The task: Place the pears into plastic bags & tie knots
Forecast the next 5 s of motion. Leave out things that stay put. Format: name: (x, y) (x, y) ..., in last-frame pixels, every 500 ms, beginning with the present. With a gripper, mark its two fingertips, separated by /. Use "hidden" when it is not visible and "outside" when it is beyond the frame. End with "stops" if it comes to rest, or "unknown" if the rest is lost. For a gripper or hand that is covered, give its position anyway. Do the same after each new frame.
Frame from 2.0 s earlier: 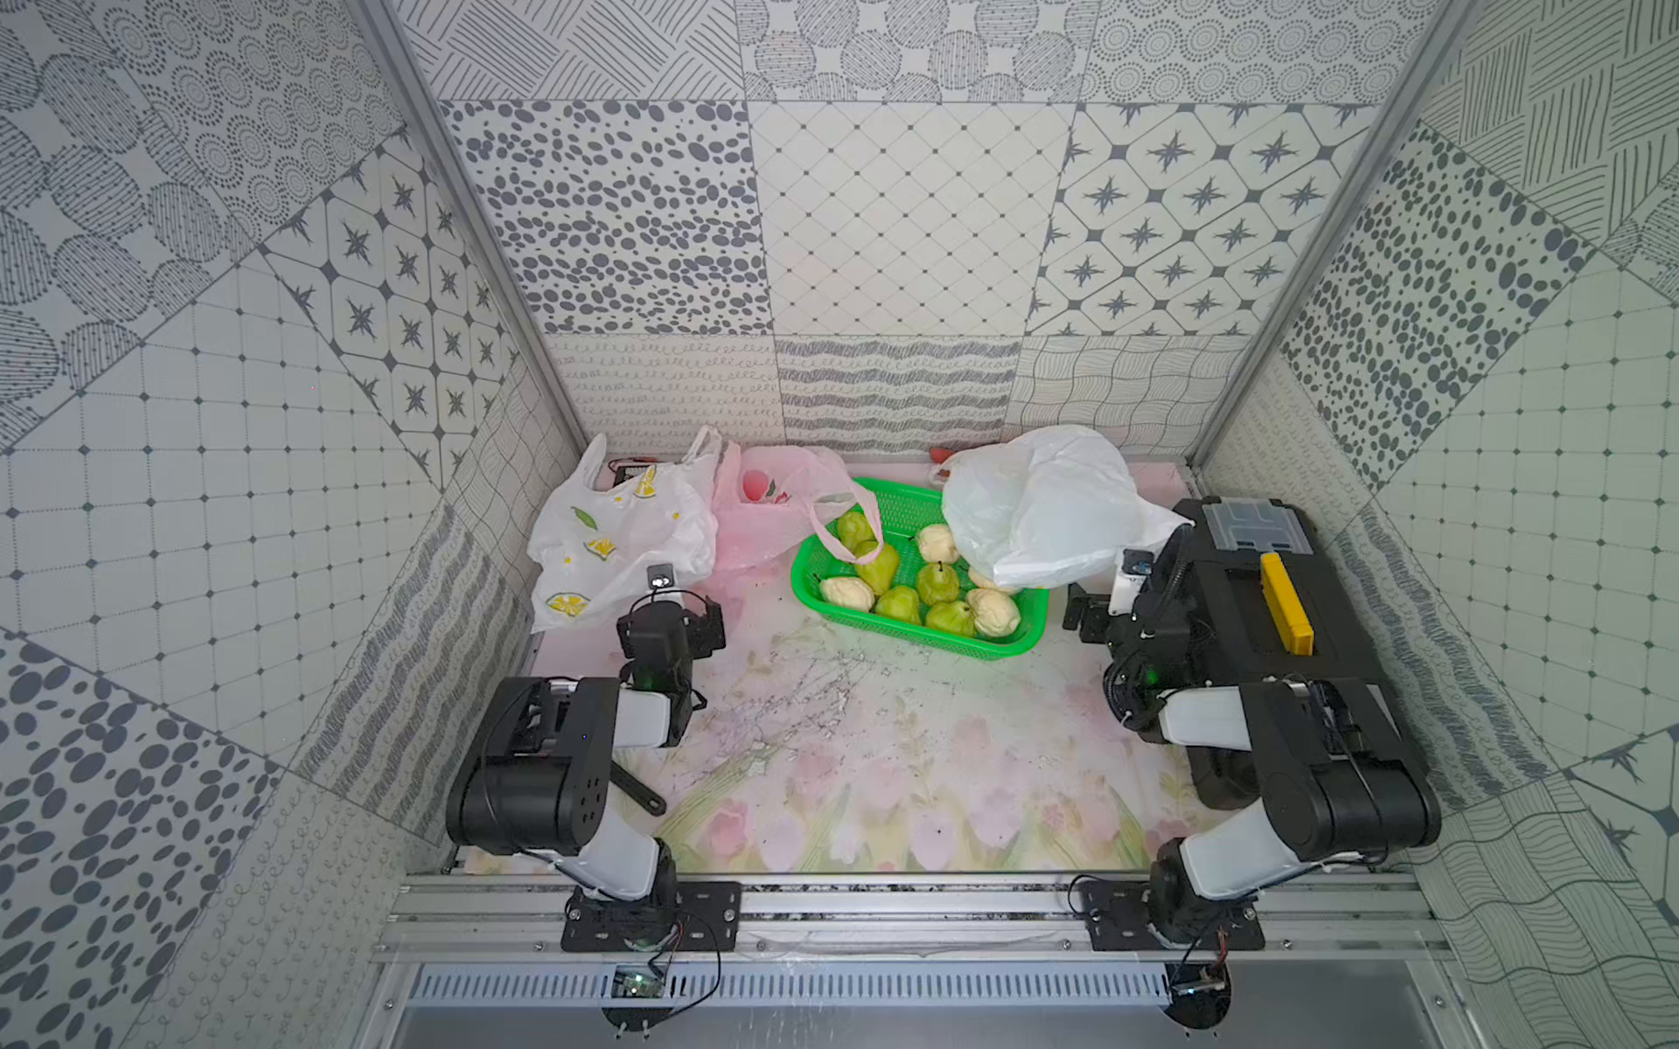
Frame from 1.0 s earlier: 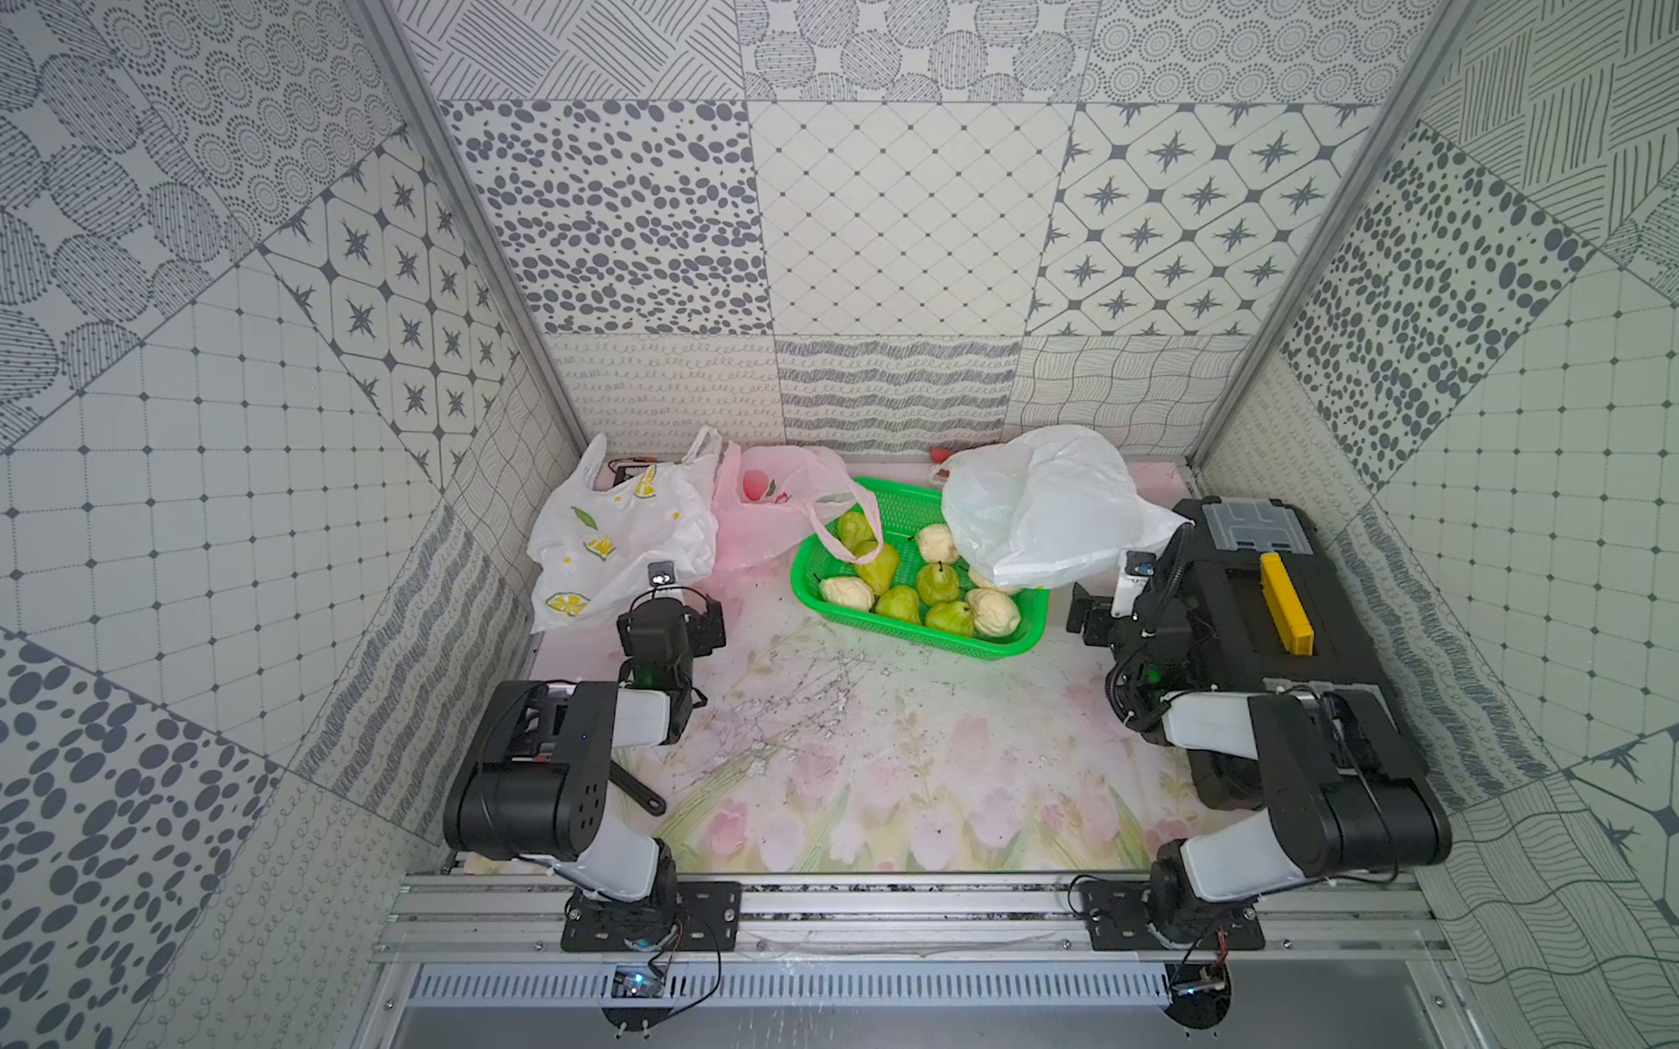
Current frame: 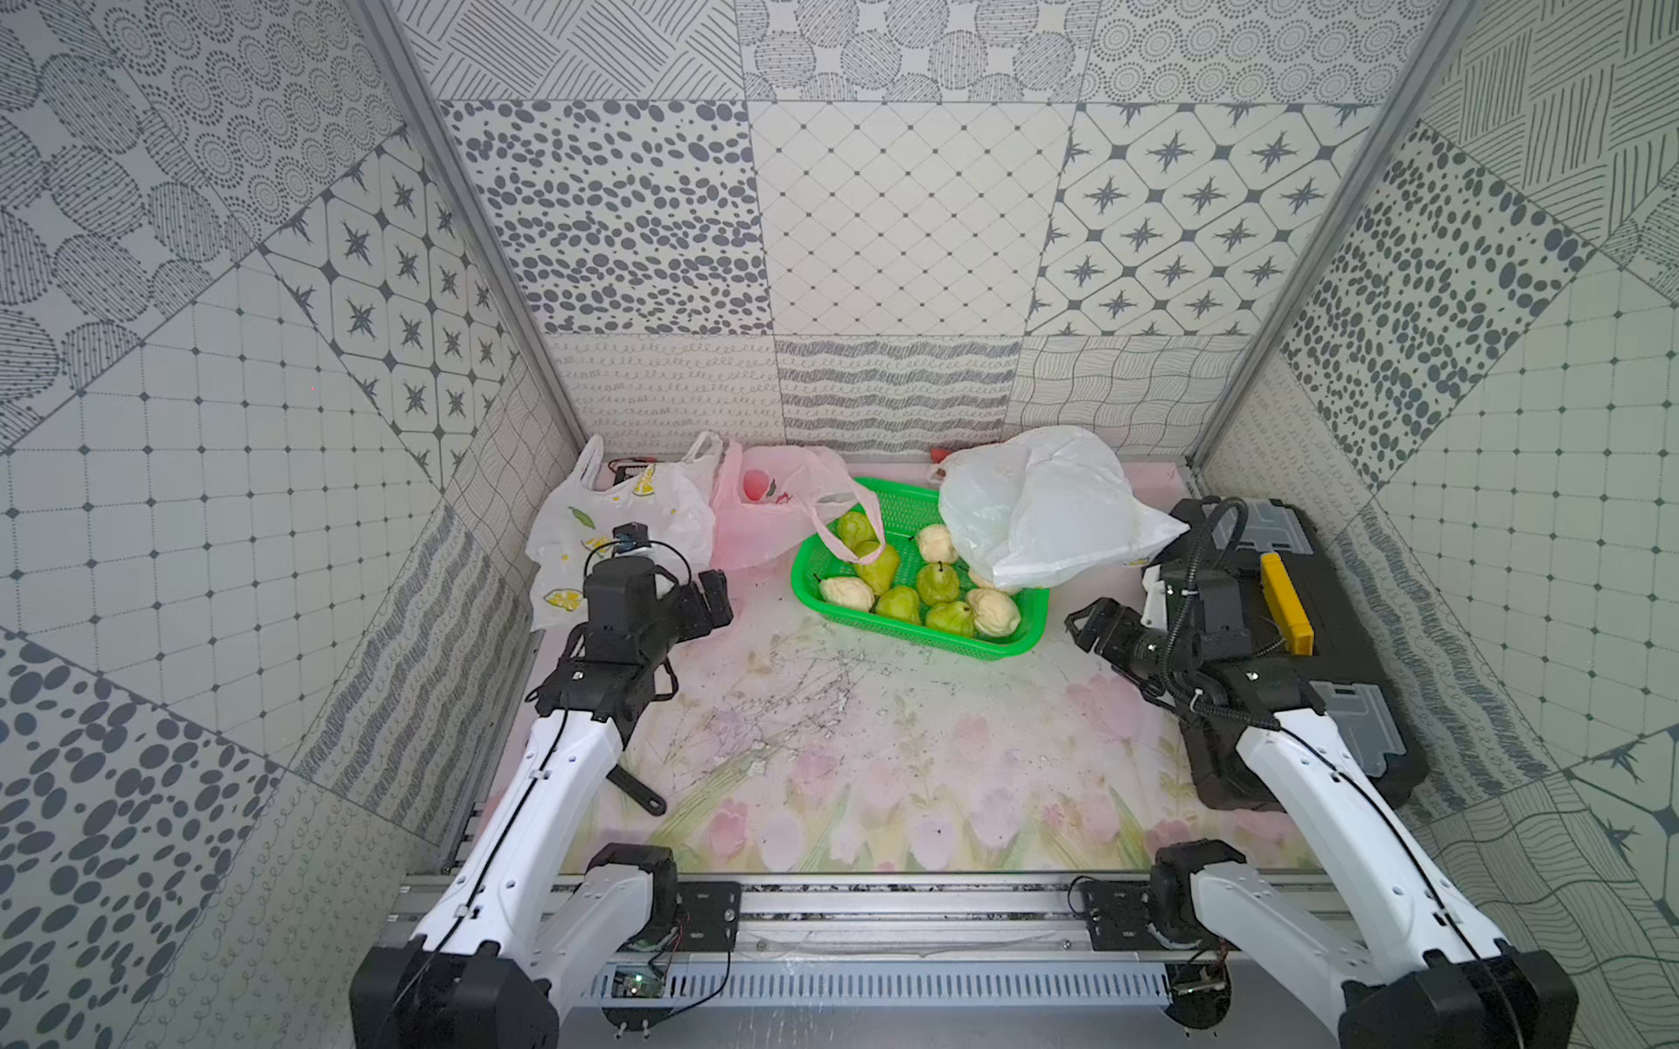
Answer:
pink plastic bag with peach print: (782, 506) (782, 506) (777, 504) (761, 511) (787, 509) (791, 565) (784, 575) (779, 572) (782, 564) (790, 553) (790, 604)
white plastic bag with lemon print: (617, 532) (617, 532) (617, 532) (617, 532) (622, 551) (618, 556) (617, 565) stops
robot's left gripper: (656, 595)/(720, 578) (672, 560)/(717, 542) (687, 572)/(732, 556) (680, 531)/(728, 522) (727, 471)/(797, 499) (824, 463)/(848, 482) (812, 465)/(812, 465) (785, 444)/(785, 444) (776, 445)/(776, 445) (729, 441)/(729, 441) (726, 483)/(726, 483)
robot's right gripper: (1069, 619)/(1110, 649) (927, 553)/(976, 567) (828, 524)/(852, 531) (823, 419)/(823, 420) (835, 411)/(835, 411) (825, 432)/(826, 433) (899, 480)/(932, 498) (778, 603)/(847, 592) (694, 652)/(753, 607) (800, 620)/(803, 617) (843, 637)/(859, 640)

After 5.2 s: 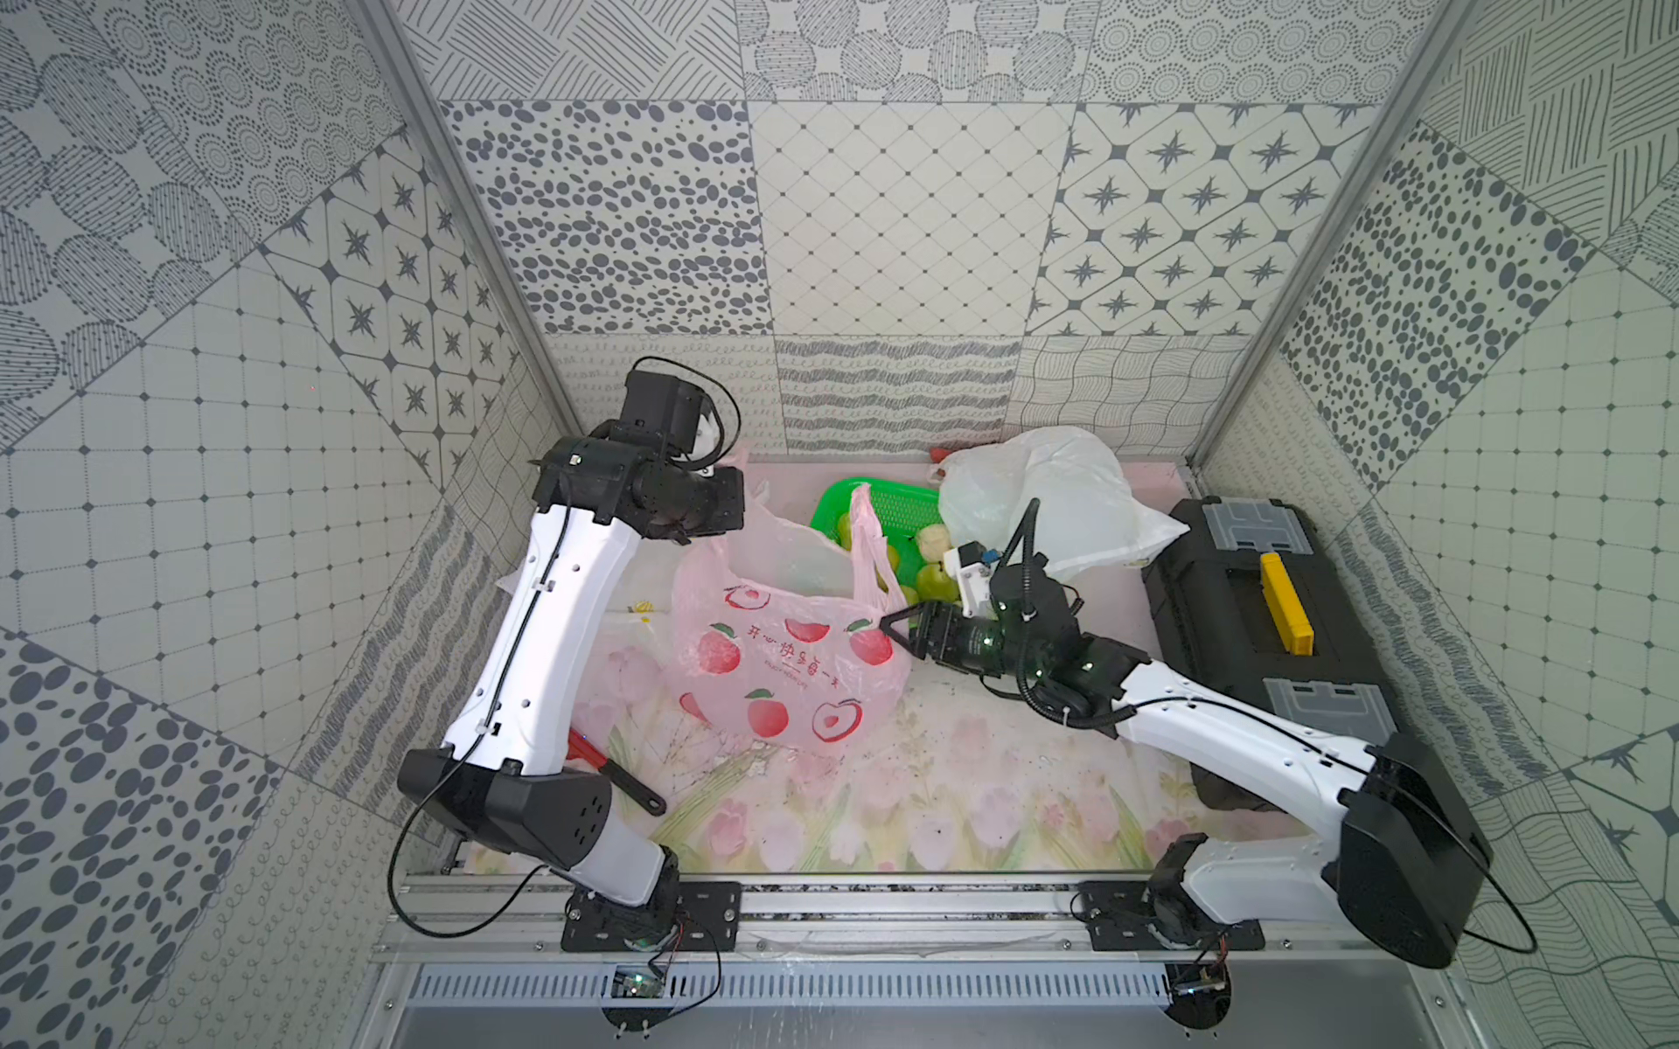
green pear: hidden (950, 616) (950, 616) (994, 567) (1038, 519) (954, 510) (828, 526) hidden hidden hidden hidden
robot's left gripper: (729, 513)/(729, 513) (749, 521)/(749, 520) (762, 516)/(762, 516) (764, 517)/(764, 517) (765, 520)/(765, 520) (766, 523)/(767, 523) (767, 506)/(767, 506) (774, 511)/(774, 511) (775, 521)/(776, 521) (734, 537)/(734, 536) (730, 531)/(731, 530)
robot's right gripper: (884, 622)/(910, 633) (951, 601)/(991, 612) (940, 608)/(968, 613) (964, 579)/(975, 581) (1047, 498)/(1058, 501) (994, 478)/(1007, 479) (835, 499)/(845, 497) (802, 593)/(812, 595) (806, 606)/(838, 610) (935, 523)/(955, 535) (917, 566)/(957, 573)

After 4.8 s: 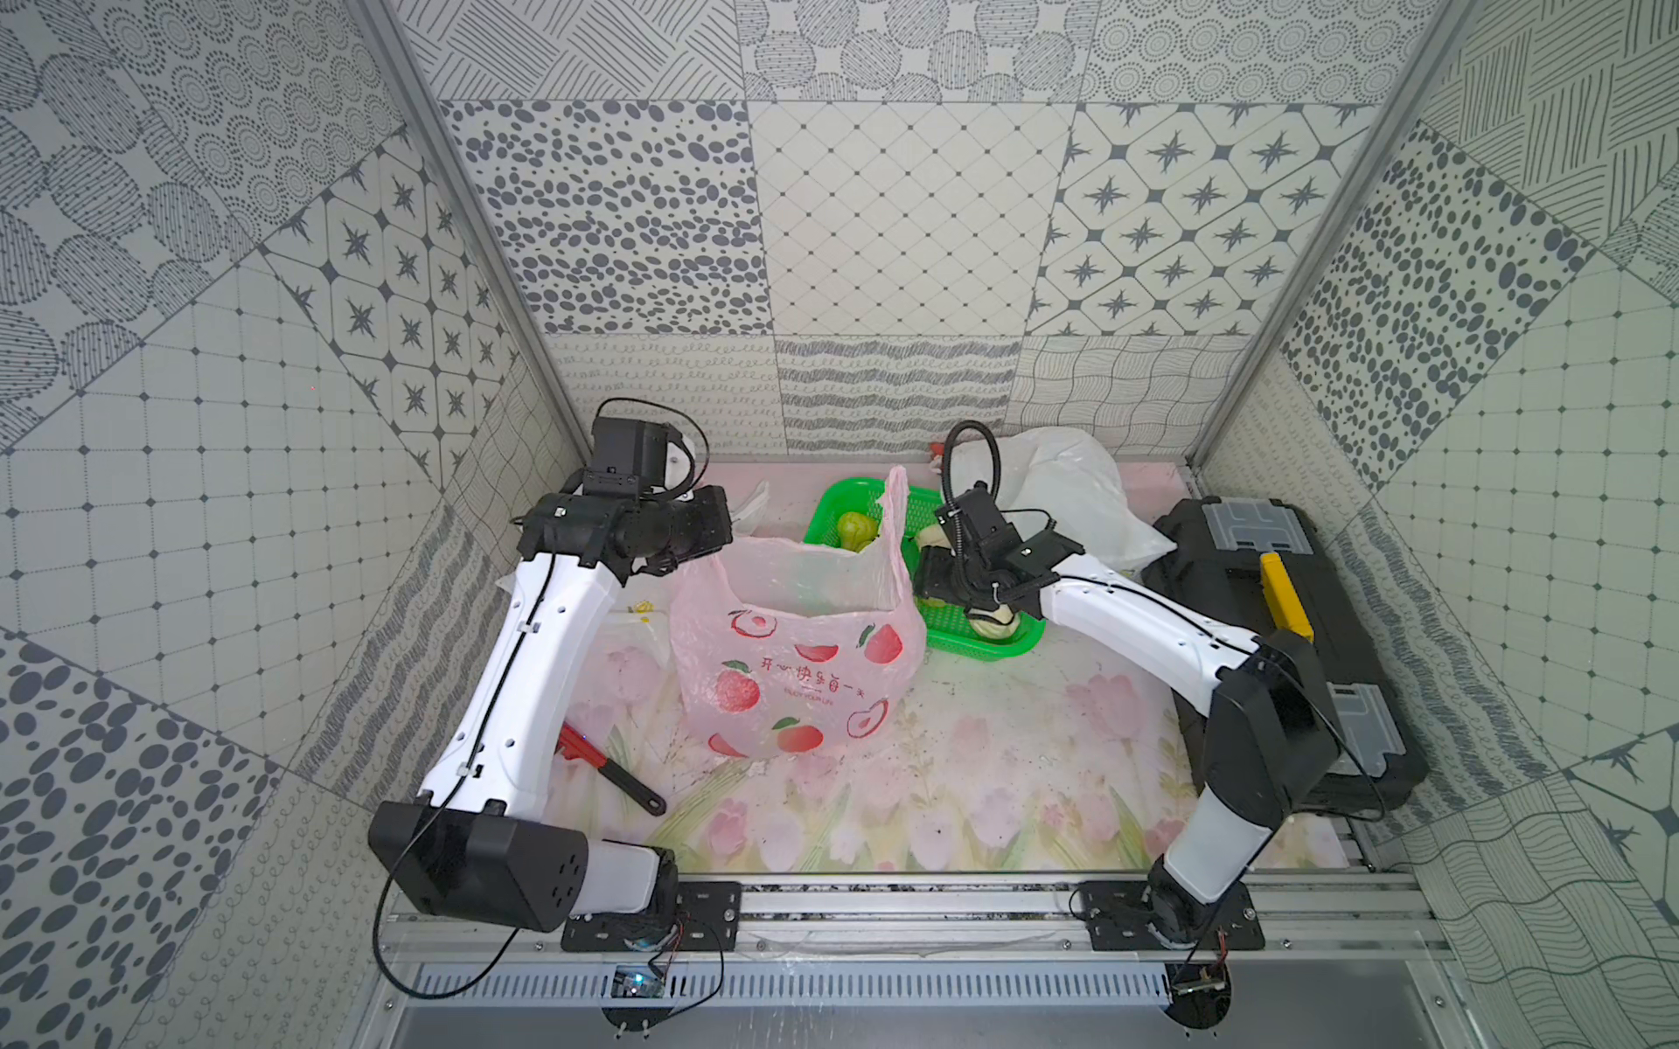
pink plastic bag with peach print: (798, 640) (795, 640) (795, 640) (797, 640) (798, 640) (816, 637) (855, 631) (874, 624) (860, 618) (840, 625) (841, 625)
green pear: (937, 582) (937, 582) (942, 577) (845, 556) (787, 543) hidden hidden hidden hidden hidden hidden
robot's right gripper: (919, 575)/(960, 584) (928, 564)/(948, 566) (950, 555)/(959, 557) (931, 560)/(939, 560) (760, 580)/(770, 579) (777, 631)/(812, 629) (945, 548)/(962, 558) (831, 576)/(863, 579) (791, 528)/(818, 534) (724, 520)/(739, 545) (805, 423)/(810, 454)

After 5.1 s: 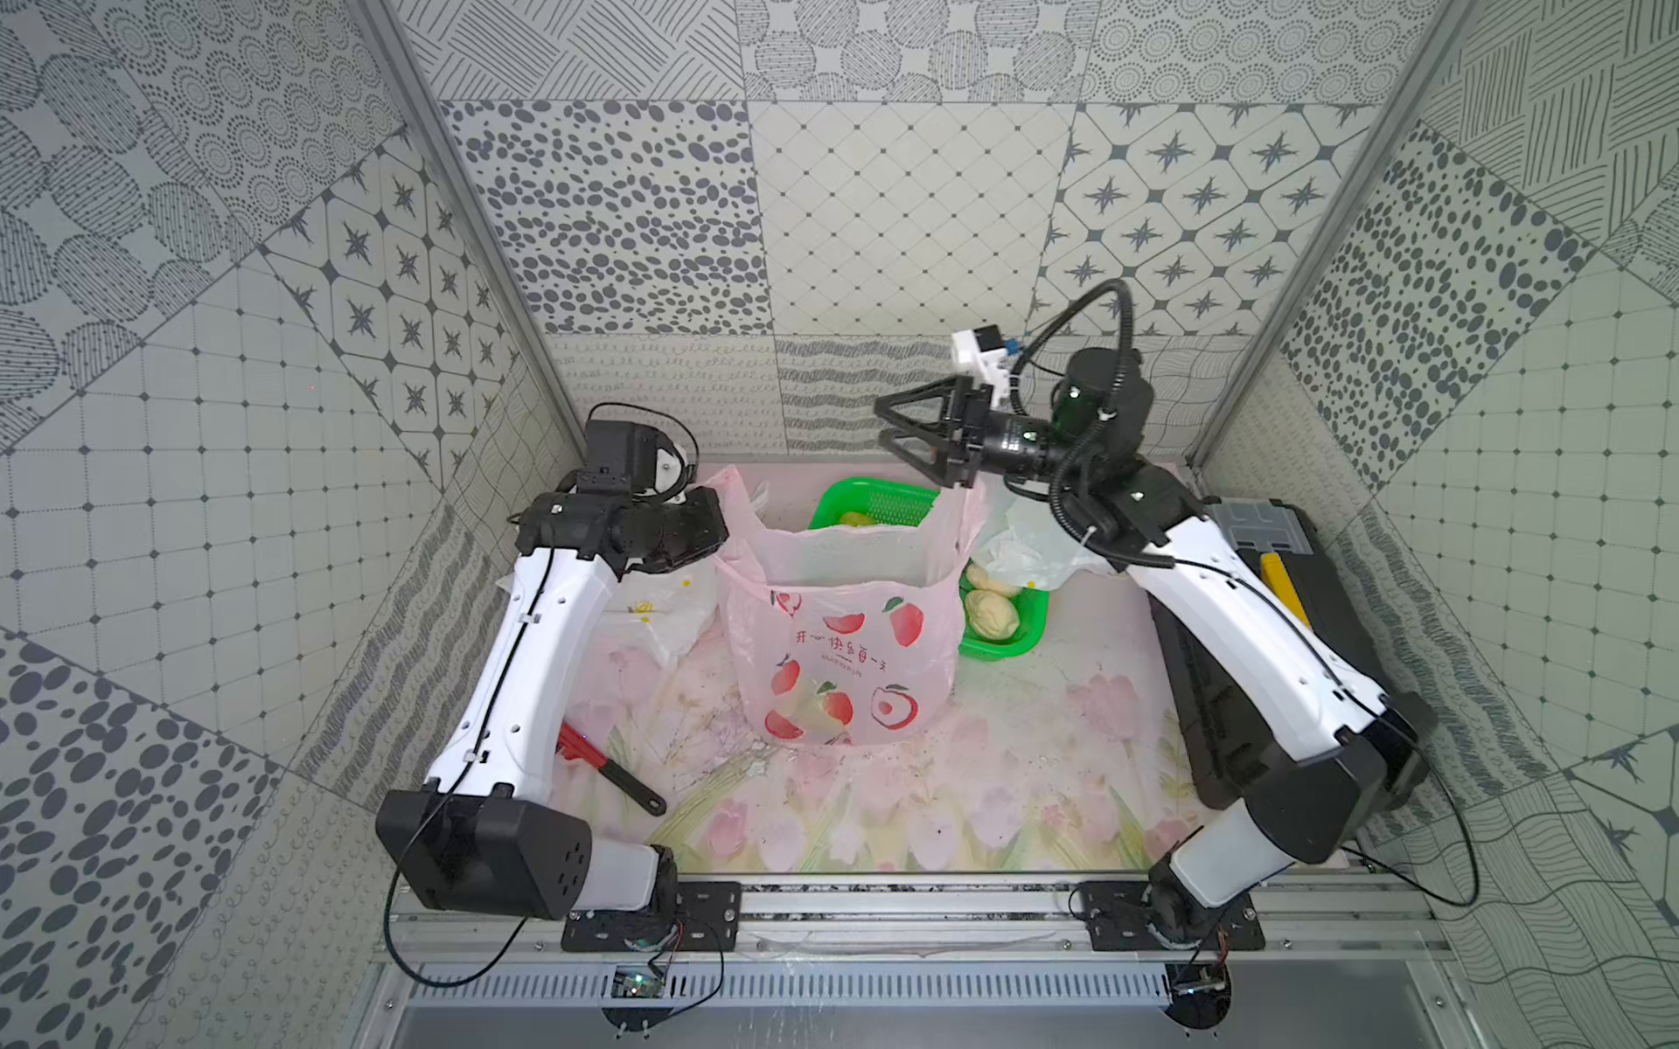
cream-coloured pear: (992, 614) (992, 614) (992, 615) hidden hidden hidden hidden (1003, 511) (844, 510) (832, 601) hidden
robot's left gripper: (726, 533)/(726, 533) (679, 538)/(680, 538) (723, 517)/(724, 517) (745, 515)/(745, 515) (747, 509)/(747, 509) (747, 507)/(747, 507) (744, 505)/(744, 504) (744, 503)/(745, 503) (748, 503)/(748, 503) (753, 518)/(754, 518) (753, 522)/(753, 522)
robot's right gripper: (875, 409)/(879, 439) (1019, 545)/(1027, 554) (964, 598)/(1006, 602) (965, 625)/(1010, 618) (947, 617)/(993, 611) (934, 598)/(985, 585) (952, 591)/(985, 588) (1003, 513)/(1040, 522) (812, 552)/(848, 547) (826, 634)/(872, 621) (869, 554)/(917, 545)

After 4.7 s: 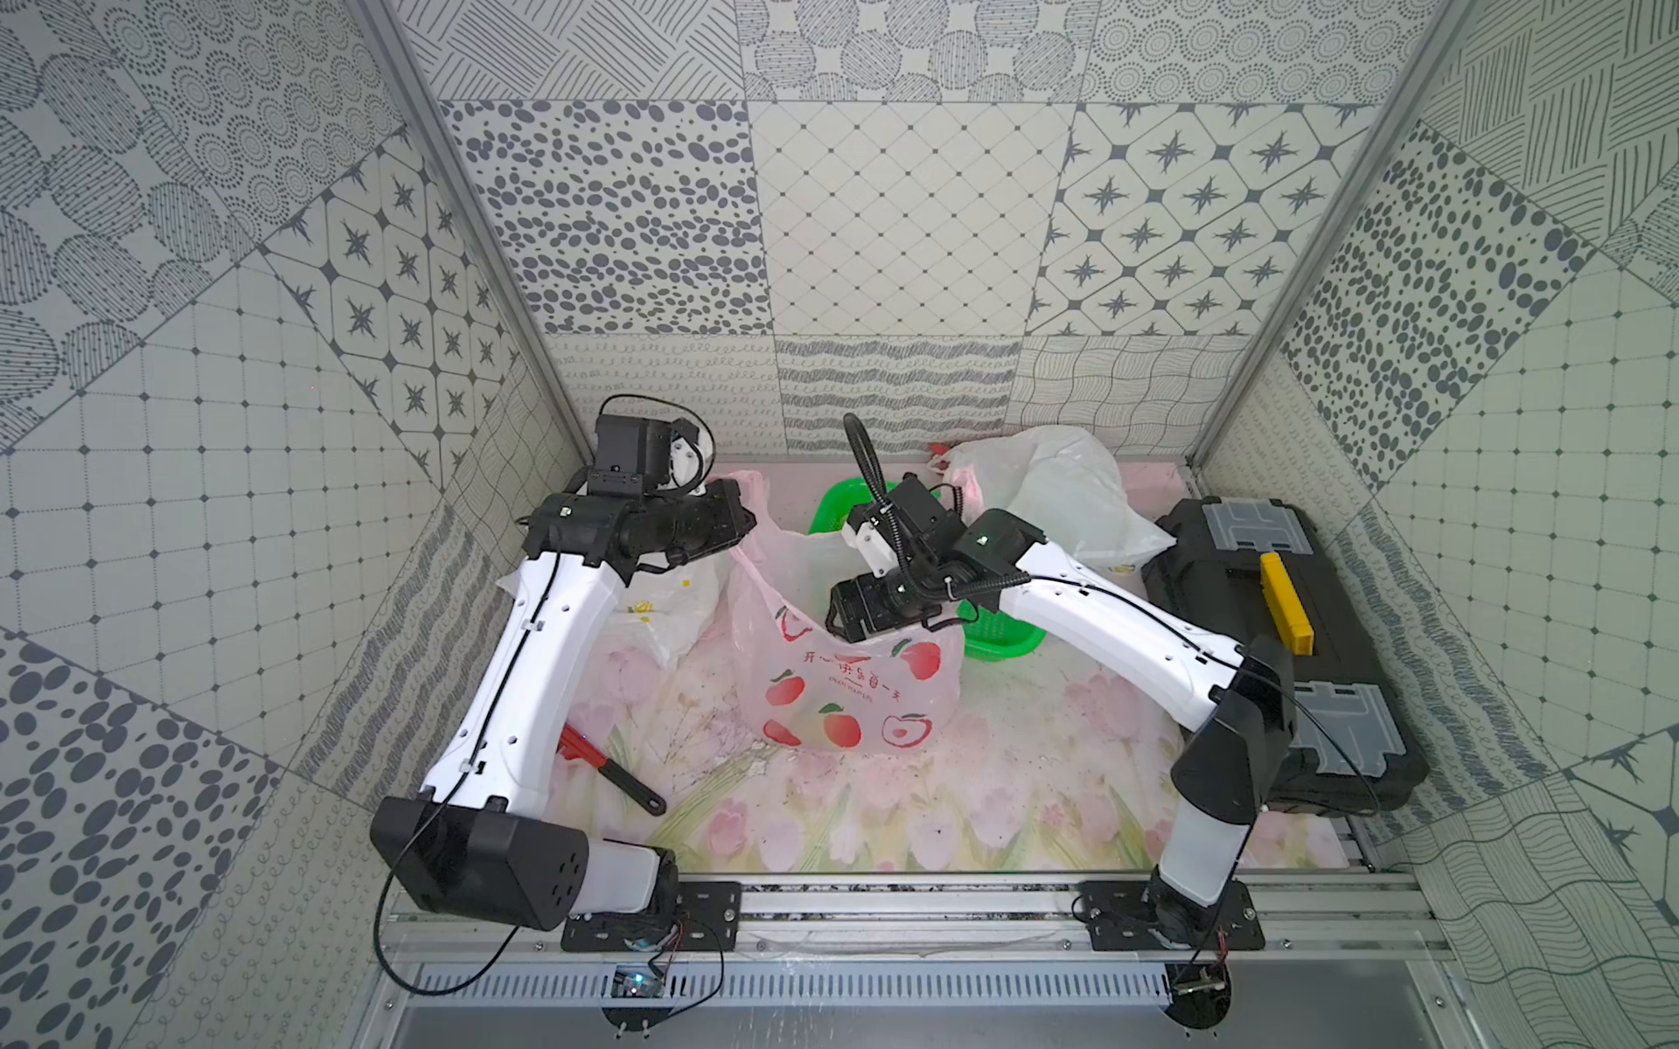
pink plastic bag with peach print: (847, 635) (850, 635) (848, 635) (873, 639) (888, 657) (882, 660) (880, 654) stops
robot's left gripper: (754, 521)/(754, 520) (752, 519)/(752, 519) (762, 520)/(762, 520) (780, 537)/(780, 537) (797, 545)/(797, 544) (789, 520)/(789, 520) (786, 515)/(786, 515) (792, 516)/(792, 516) (780, 502)/(807, 496) (772, 535)/(805, 531) (834, 554)/(849, 557)
robot's right gripper: (829, 626)/(880, 611) (968, 506)/(1015, 508) (944, 543)/(965, 543) (971, 545)/(971, 545) (990, 538)/(1021, 541) (814, 570)/(878, 530) (759, 551)/(817, 522) (776, 568)/(815, 549) (782, 579)/(790, 575) (790, 592)/(793, 591) (789, 606)/(794, 605)

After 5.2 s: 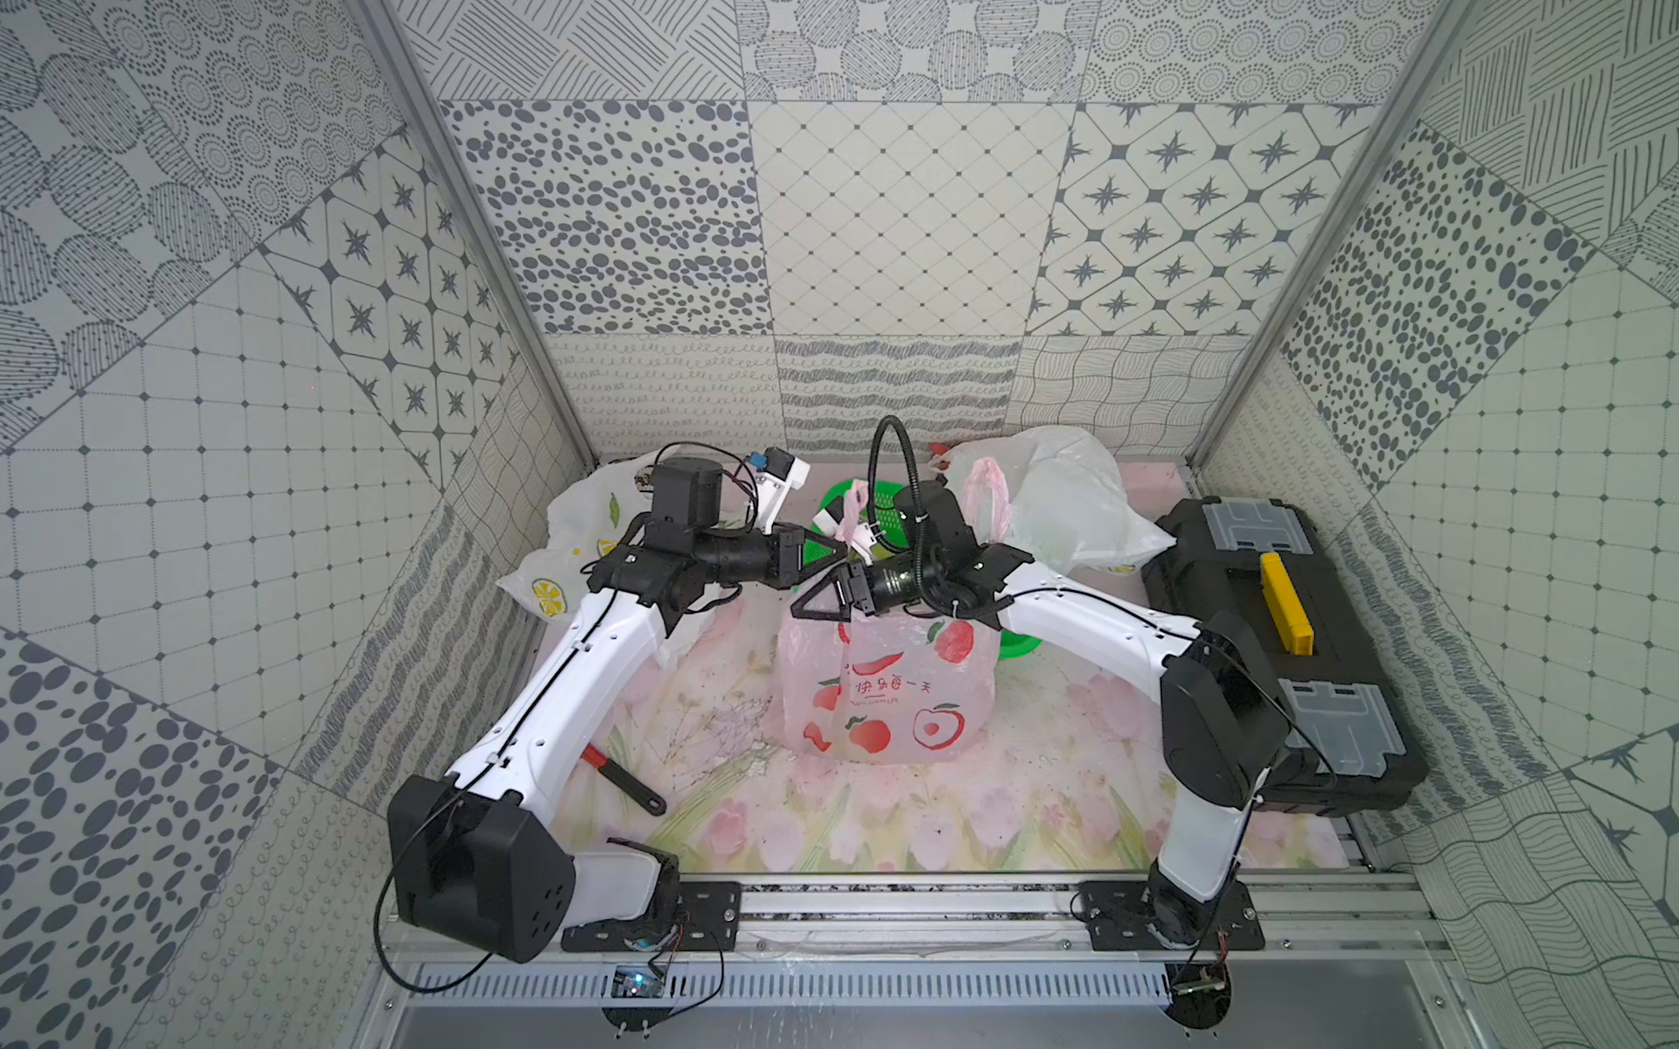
pink plastic bag with peach print: (889, 648) (887, 650) (934, 637) (933, 635) (932, 633) (929, 632) (923, 631) (917, 630) (888, 656) (885, 670) (887, 674)
robot's left gripper: (846, 551)/(846, 551) (838, 554)/(838, 554) (841, 555)/(841, 555) (836, 547)/(849, 550) (862, 548)/(862, 548) (836, 537)/(836, 537) (835, 538)/(835, 538) (838, 543)/(838, 543) (842, 546)/(843, 546) (868, 580)/(874, 580) (869, 581)/(879, 584)
robot's right gripper: (793, 612)/(801, 612) (842, 565)/(868, 565) (822, 501)/(850, 500) (826, 512)/(827, 512) (824, 504)/(837, 506) (1016, 495)/(1029, 498) (1007, 507)/(1035, 520) (958, 504)/(966, 506) (890, 577)/(890, 577) (892, 592)/(892, 591) (891, 607)/(891, 607)

